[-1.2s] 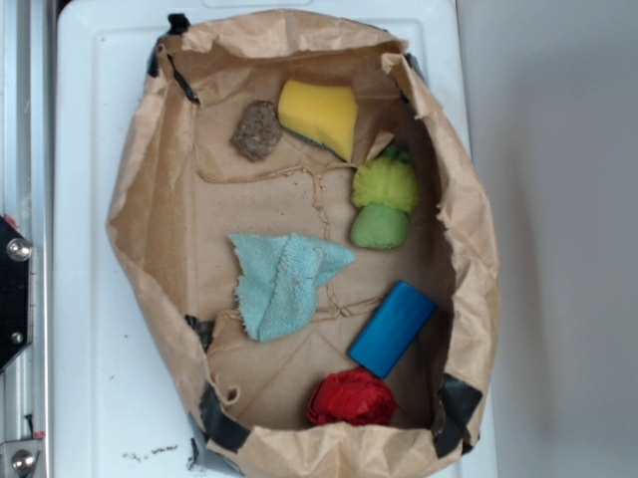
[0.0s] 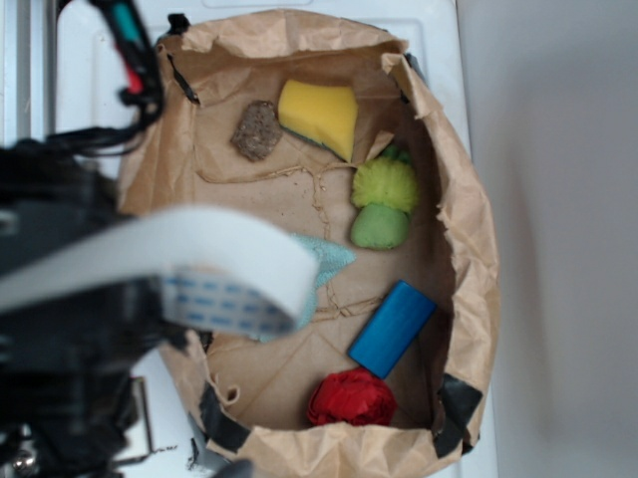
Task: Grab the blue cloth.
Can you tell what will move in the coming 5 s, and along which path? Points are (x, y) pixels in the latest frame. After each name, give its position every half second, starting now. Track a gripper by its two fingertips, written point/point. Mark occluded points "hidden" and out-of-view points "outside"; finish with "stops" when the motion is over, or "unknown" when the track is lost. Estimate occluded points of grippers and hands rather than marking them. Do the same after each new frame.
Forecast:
light blue cloth: (285, 281) hidden (285, 281) (285, 281) (285, 281) (302, 277) (318, 278) (324, 281) (320, 284) (315, 288) (315, 288)
blue rectangular block: (392, 329) (392, 329) (392, 329) (392, 329) (392, 329) (394, 328) (400, 327) (401, 326) (398, 322) (392, 314) (392, 314)
red crumpled ball: (352, 401) (352, 401) (352, 401) (352, 401) (352, 401) (359, 405) (377, 410) (385, 414) (382, 407) (380, 398) (380, 398)
black robot gripper: (110, 264)/(105, 403) (234, 229)/(231, 363) (313, 214)/(311, 341) (312, 240)/(307, 359) (271, 284)/(261, 393) (289, 287)/(265, 393) (316, 291)/(285, 394) (323, 298)/(292, 396) (296, 305)/(277, 393) (260, 309)/(250, 394) (289, 309)/(281, 398)

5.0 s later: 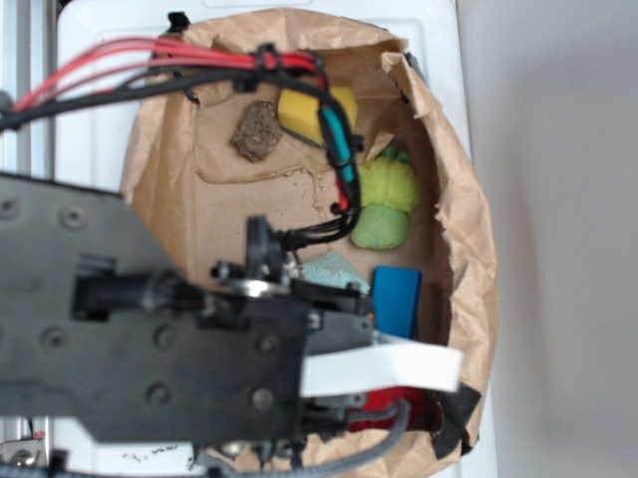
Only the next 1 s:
black robot gripper: (289, 309)/(281, 398) (302, 246)/(294, 369) (244, 224)/(237, 363)

